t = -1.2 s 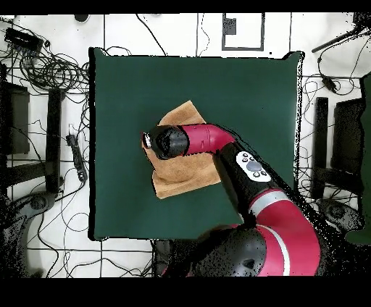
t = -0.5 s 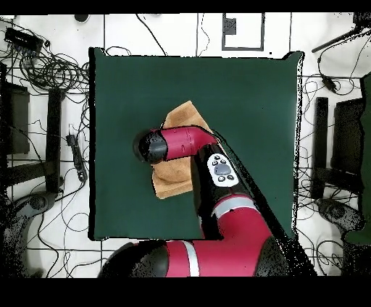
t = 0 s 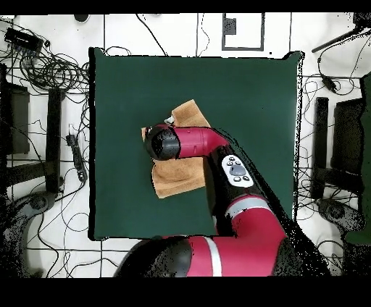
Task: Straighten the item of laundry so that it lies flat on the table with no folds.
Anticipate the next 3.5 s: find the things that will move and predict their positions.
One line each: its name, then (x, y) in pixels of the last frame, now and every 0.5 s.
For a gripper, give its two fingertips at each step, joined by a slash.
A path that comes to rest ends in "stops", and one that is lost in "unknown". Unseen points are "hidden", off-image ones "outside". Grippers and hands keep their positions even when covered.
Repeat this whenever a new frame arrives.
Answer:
gripper: (156, 129)/(167, 128) (158, 125)/(169, 126) (147, 125)/(159, 125) (145, 120)/(157, 120) (166, 123)/(177, 124) (168, 132)/(179, 133) (169, 130)/(180, 130) (174, 127)/(184, 127)

